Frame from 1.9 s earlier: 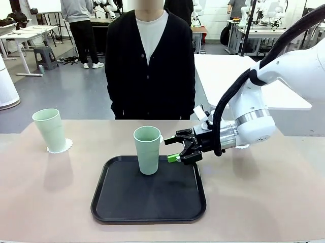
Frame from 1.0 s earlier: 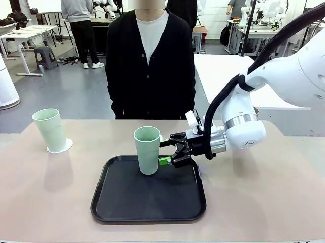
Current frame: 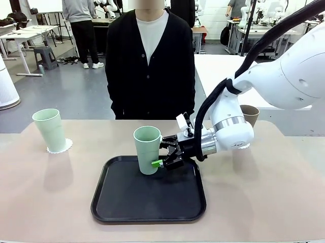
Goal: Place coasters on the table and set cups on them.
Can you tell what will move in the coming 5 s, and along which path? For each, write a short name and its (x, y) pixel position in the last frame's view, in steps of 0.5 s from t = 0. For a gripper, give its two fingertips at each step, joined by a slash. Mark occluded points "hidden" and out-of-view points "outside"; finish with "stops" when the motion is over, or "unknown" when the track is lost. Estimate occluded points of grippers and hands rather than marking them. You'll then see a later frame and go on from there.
light green plastic cup: (147, 150) (147, 150) (147, 149) (146, 145) (142, 118) (140, 108) (144, 103) (143, 87) (144, 82) (147, 82) (157, 93)
robot's right gripper: (152, 149)/(152, 164) (147, 150)/(147, 165) (142, 157)/(142, 160) (143, 148)/(143, 160) (139, 116)/(138, 126) (137, 115)/(136, 124) (141, 111)/(142, 120) (140, 93)/(143, 100) (141, 89)/(144, 93) (141, 89)/(145, 94) (151, 98)/(160, 105)

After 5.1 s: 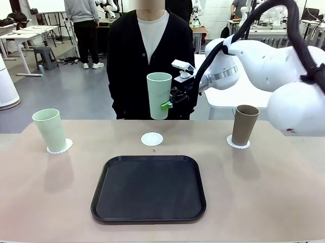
light green plastic cup: (159, 95) (154, 101) (152, 105) (152, 112) (151, 118) (151, 121) (151, 123) stops
robot's right gripper: (152, 101)/(161, 108) (148, 106)/(156, 113) (146, 108)/(152, 115) (147, 116)/(153, 123) (147, 123)/(153, 130) (146, 125)/(153, 131) (146, 129)/(153, 135) (145, 128)/(152, 135) (146, 127)/(153, 134) (147, 126)/(155, 134) (148, 123)/(156, 132)

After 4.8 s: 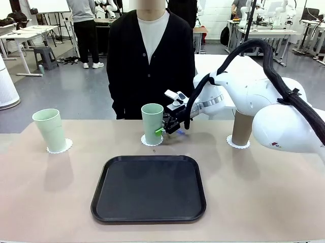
robot's right gripper: (147, 125)/(155, 133) (151, 122)/(159, 130) (155, 122)/(163, 129) (169, 111)/(172, 119) (192, 94)/(185, 99) (217, 100)/(198, 104) (219, 100)/(200, 104) (219, 100)/(200, 104) (219, 100)/(200, 104) (251, 118)/(229, 119) (262, 110)/(253, 95)

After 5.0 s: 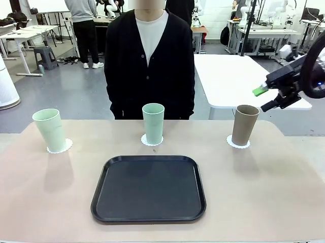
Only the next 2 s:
robot's right gripper: (262, 110)/(253, 95) (279, 116)/(285, 95) (295, 125)/(302, 103) stops

